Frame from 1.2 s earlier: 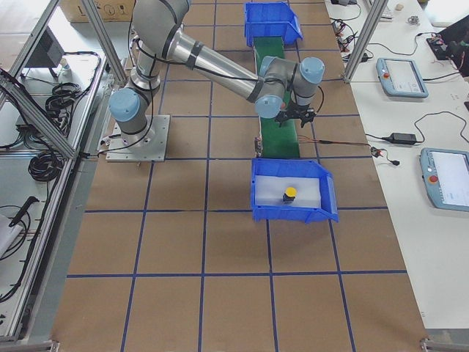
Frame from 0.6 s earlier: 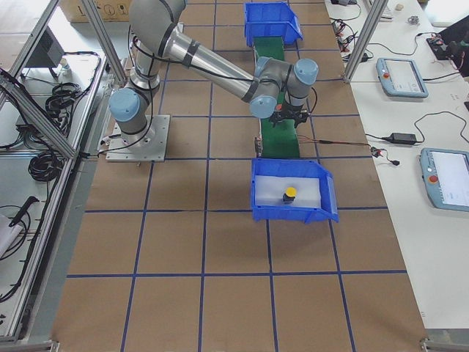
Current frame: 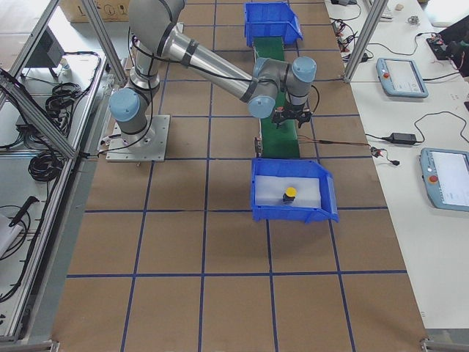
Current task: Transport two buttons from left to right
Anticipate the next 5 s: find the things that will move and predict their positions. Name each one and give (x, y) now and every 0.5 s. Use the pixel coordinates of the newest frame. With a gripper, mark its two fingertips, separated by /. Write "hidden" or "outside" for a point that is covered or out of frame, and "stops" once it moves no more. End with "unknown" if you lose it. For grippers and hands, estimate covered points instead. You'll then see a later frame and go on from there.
red push button: (279, 120) (280, 122) (280, 125) (280, 126) (281, 128) (285, 129) (289, 144) (292, 163) (293, 178) (289, 183) (288, 182)
black robot gripper: (278, 127)/(300, 128) (277, 127)/(299, 128) (275, 128)/(297, 129) (275, 128)/(296, 129) (275, 129)/(295, 130) (280, 130)/(292, 130) (283, 144)/(294, 145) (287, 163)/(298, 164) (288, 178)/(299, 179) (285, 184)/(296, 185) (283, 181)/(301, 183)

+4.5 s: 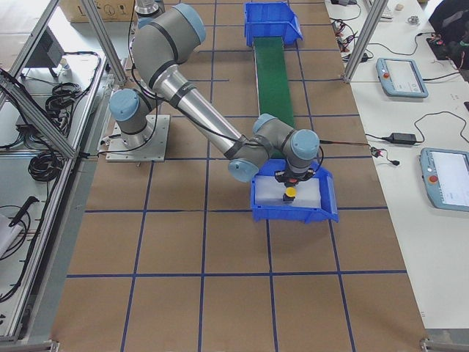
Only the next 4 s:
black robot gripper: (284, 185)/(296, 186) (283, 181)/(302, 182) (277, 147)/(299, 151) (269, 95)/(292, 102) (262, 56)/(283, 66) (261, 44)/(275, 56) (265, 48)/(273, 58) (269, 51)/(270, 60) (271, 52)/(269, 61)

